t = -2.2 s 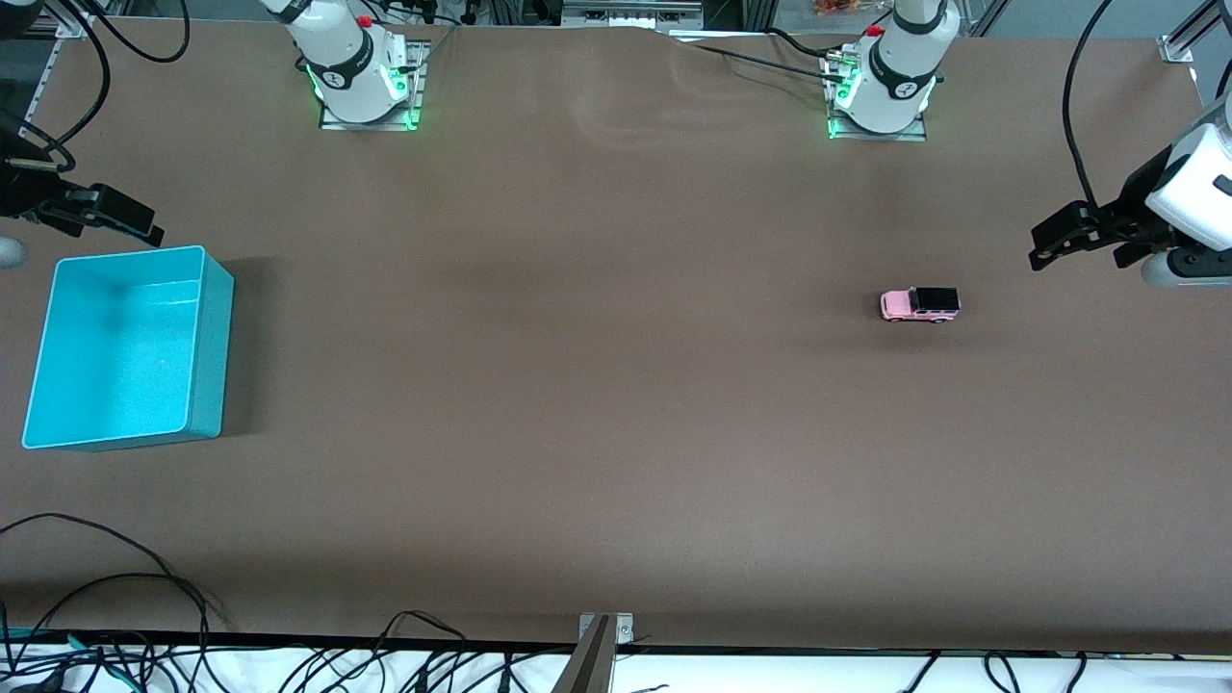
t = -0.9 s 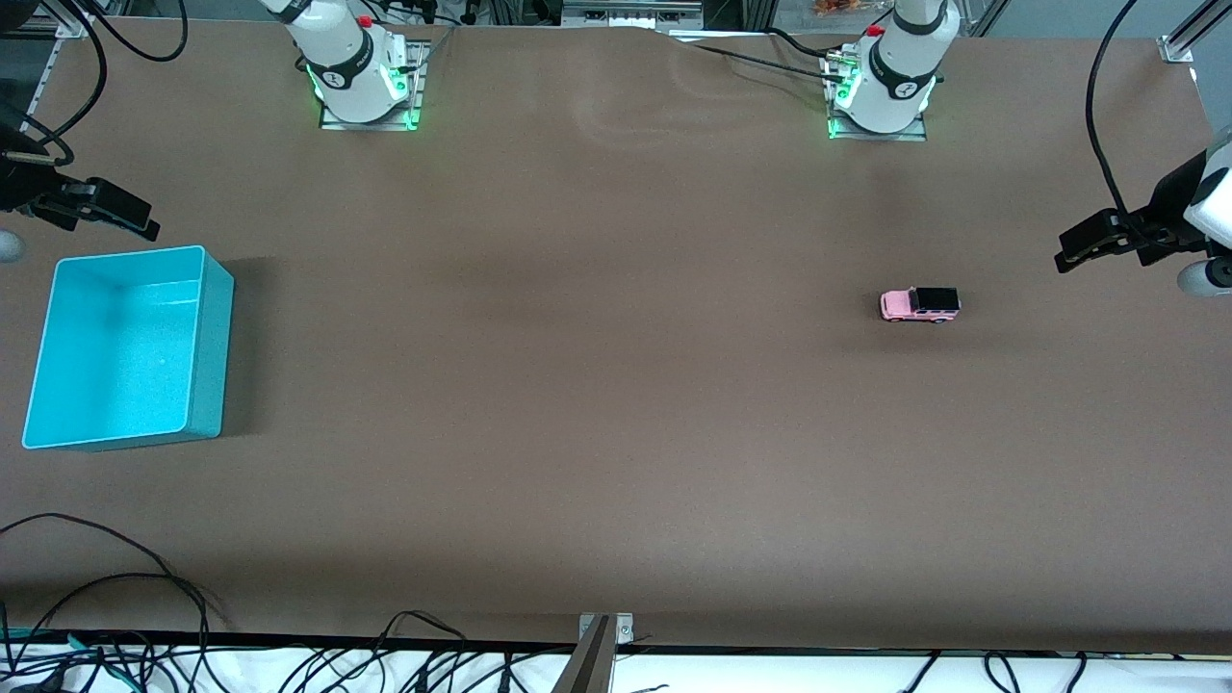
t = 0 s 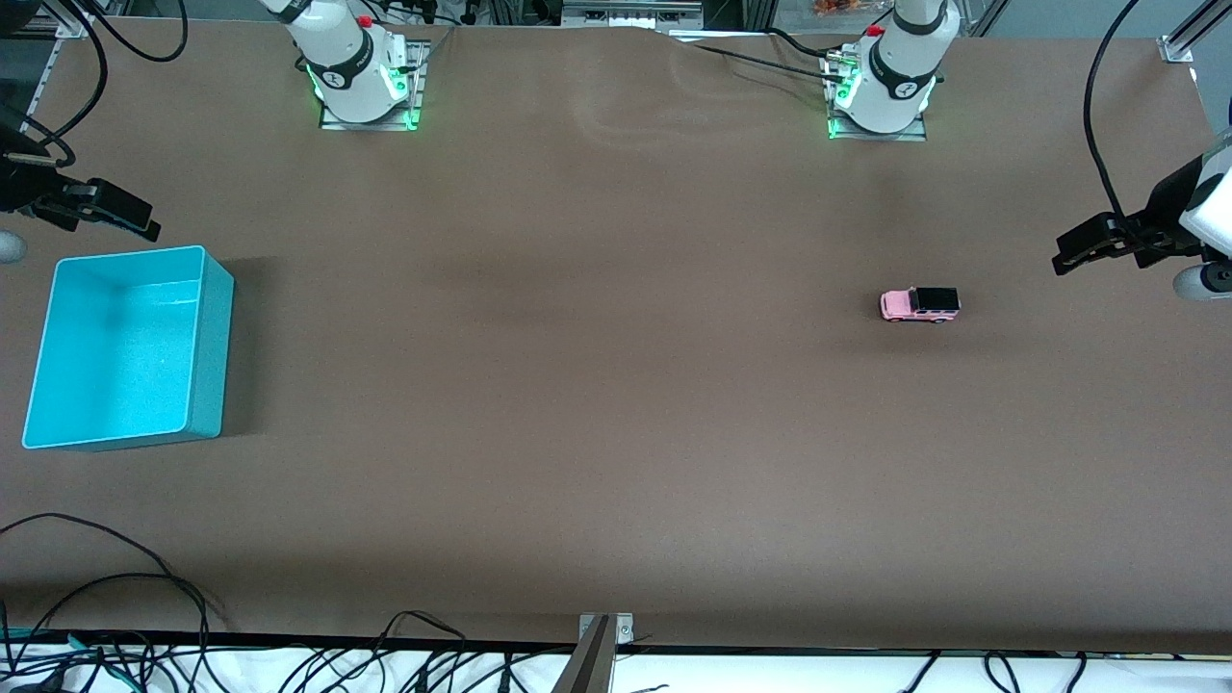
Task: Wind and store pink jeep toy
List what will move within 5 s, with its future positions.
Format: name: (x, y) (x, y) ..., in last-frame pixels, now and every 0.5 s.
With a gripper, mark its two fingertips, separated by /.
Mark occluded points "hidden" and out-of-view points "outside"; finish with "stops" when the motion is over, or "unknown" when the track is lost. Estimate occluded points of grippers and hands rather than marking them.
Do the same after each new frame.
robot's left gripper: (1059, 265)/(1134, 259) (1057, 266)/(1132, 260) (1057, 266)/(1131, 260) (1055, 268)/(1129, 261) (1054, 268)/(1129, 262) (1054, 268)/(1129, 262) (1054, 268)/(1129, 262) (1048, 271)/(1122, 266) (1039, 279)/(1111, 273) (1001, 307)/(1066, 301) (951, 313)/(1007, 308)

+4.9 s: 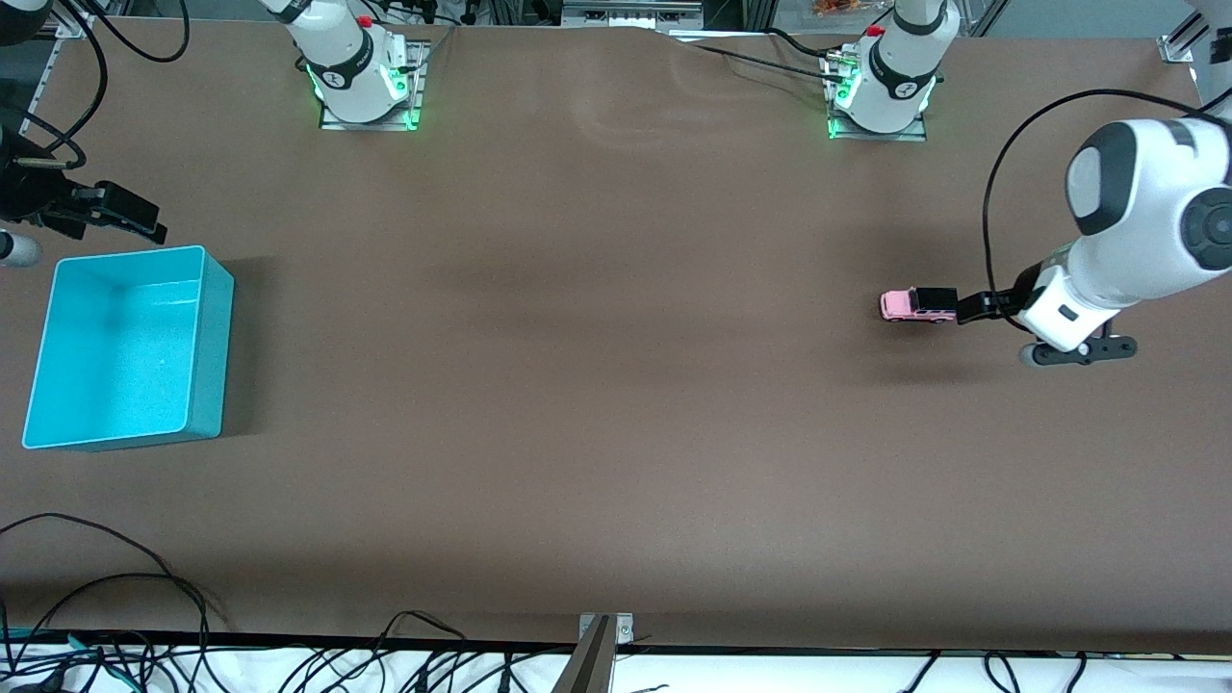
pink toy jeep: (920, 304) (920, 304) (920, 304) (920, 304) (920, 304) (920, 305) (920, 310) (920, 316) (931, 319) (961, 320) (1009, 320)
robot's left gripper: (961, 316)/(1018, 310) (927, 307)/(980, 306) (934, 285)/(976, 317) (929, 278)/(948, 323) (930, 280)/(937, 326) (925, 286)/(932, 331) (929, 306)/(933, 331) (924, 307)/(928, 332) (927, 307)/(931, 331) (966, 308)/(970, 332) (1026, 308)/(1030, 333)
robot's right gripper: (85, 232)/(159, 236) (89, 235)/(163, 239) (96, 239)/(168, 243) (103, 238)/(174, 242) (105, 247)/(176, 250) stops

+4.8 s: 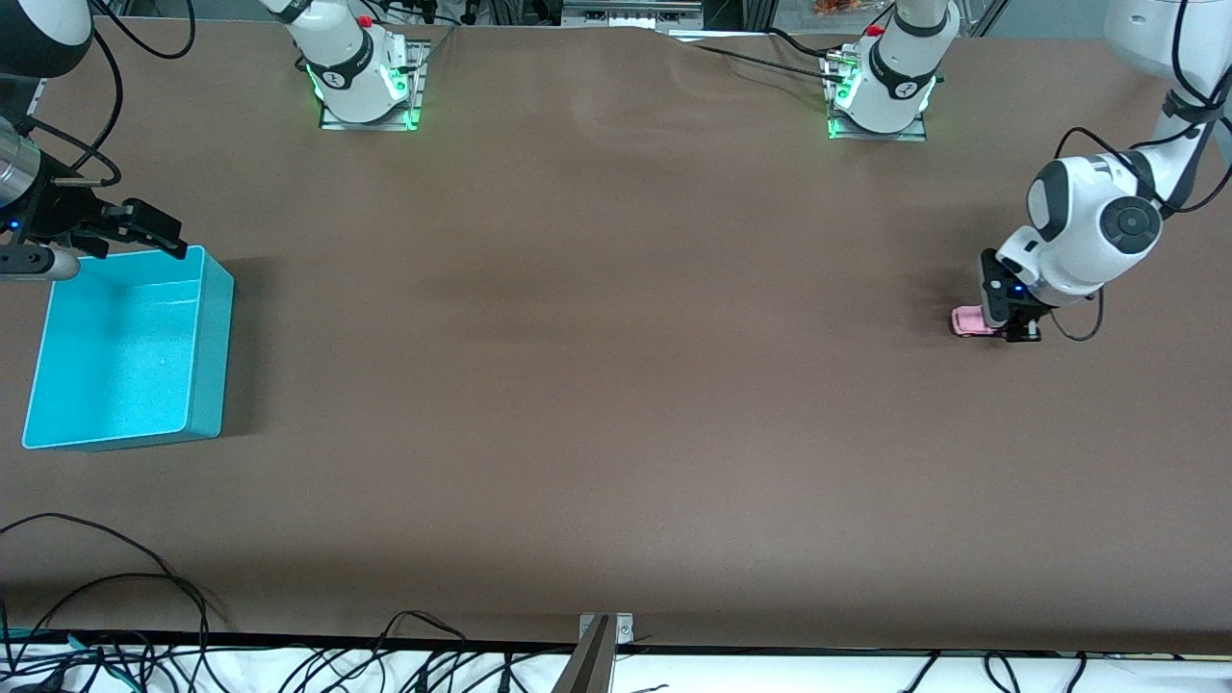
pink toy jeep: (991, 320) (1036, 320) (1029, 320) (1014, 319) (952, 317) (842, 312) (692, 305) (542, 298) (446, 292) (364, 286) (282, 280)
robot's left gripper: (997, 308)/(1001, 333) (1041, 309)/(1045, 333) (1028, 304)/(1037, 343) (1034, 288)/(1042, 335) (1100, 270)/(1110, 328) (1089, 277)/(1099, 337) (1071, 255)/(1126, 312) (1044, 251)/(1125, 266) (1031, 240)/(1103, 247) (1028, 225)/(1097, 231) (1026, 221)/(1094, 225)
robot's right gripper: (108, 251)/(180, 251) (108, 252)/(180, 252) (110, 254)/(181, 254) (112, 254)/(183, 254) (113, 254)/(184, 253) (115, 254)/(186, 253) (119, 254)/(190, 253) (146, 262)/(212, 260) (164, 270)/(228, 265) (195, 297)/(255, 275) (228, 303)/(272, 266)

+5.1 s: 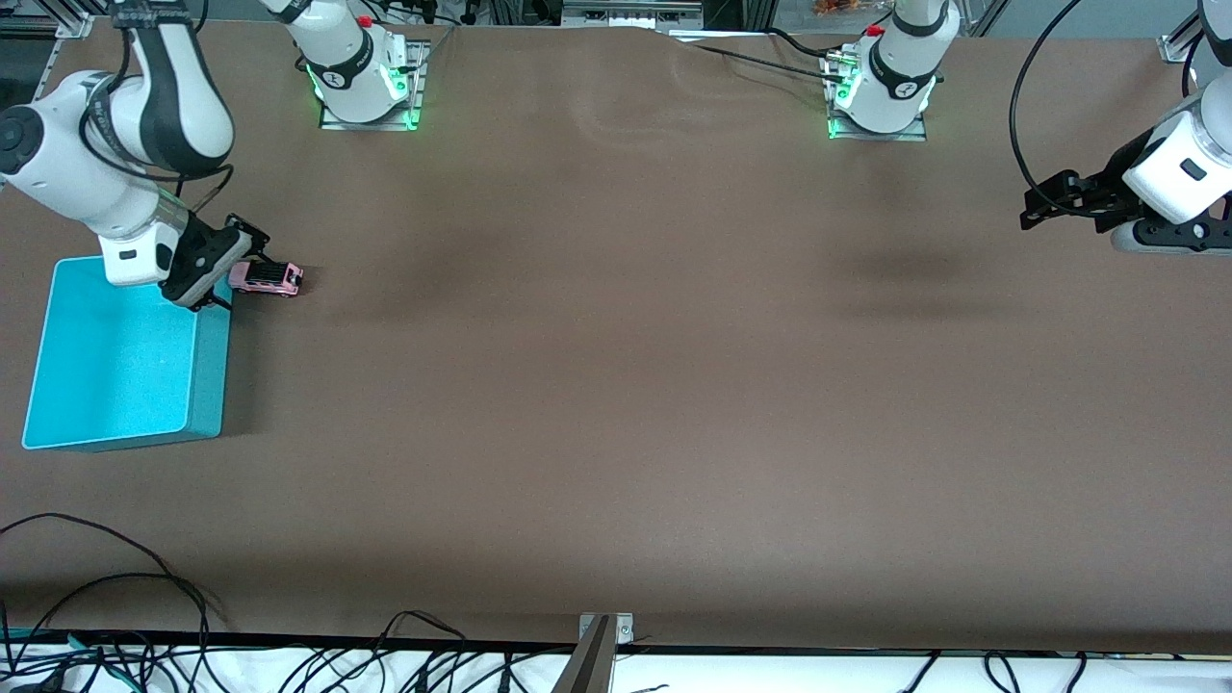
pink toy jeep: (266, 279) (266, 279) (266, 279) (266, 279) (264, 280) (257, 283) (211, 279) (155, 276) (149, 289) (164, 300) (173, 306)
robot's left gripper: (1026, 221)/(1094, 224) (1024, 221)/(1093, 224) (1037, 222)/(1108, 224) (1051, 227)/(1124, 229) stops
robot's right gripper: (229, 304)/(269, 264) (253, 310)/(275, 264) (273, 300)/(286, 253) (257, 289)/(267, 244) (260, 289)/(267, 257) (255, 300)/(260, 275) (206, 289)/(212, 262) (132, 284)/(138, 258) (135, 302)/(138, 276) (164, 313)/(166, 288) (170, 327)/(174, 290)

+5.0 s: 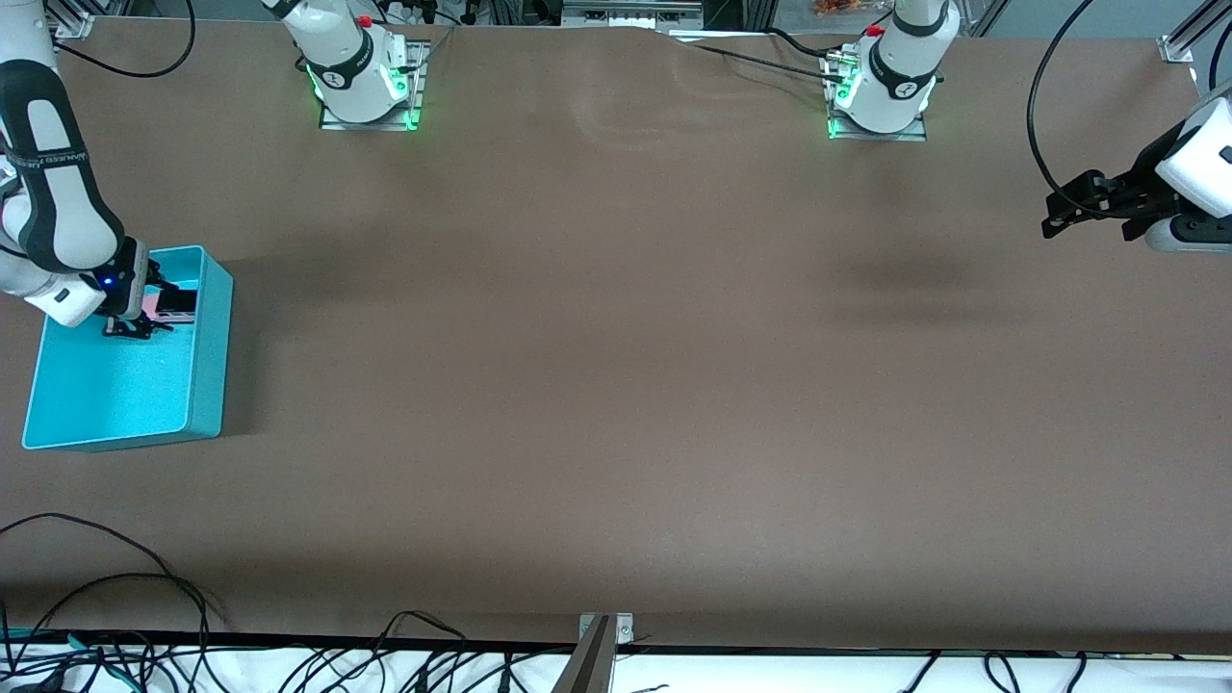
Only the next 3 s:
robot's right gripper: (170, 327)/(174, 290) (129, 349)/(147, 298) (138, 310)/(175, 258) (141, 295)/(195, 247) (120, 260)/(189, 242) (66, 237)/(146, 234) (65, 233)/(146, 231)

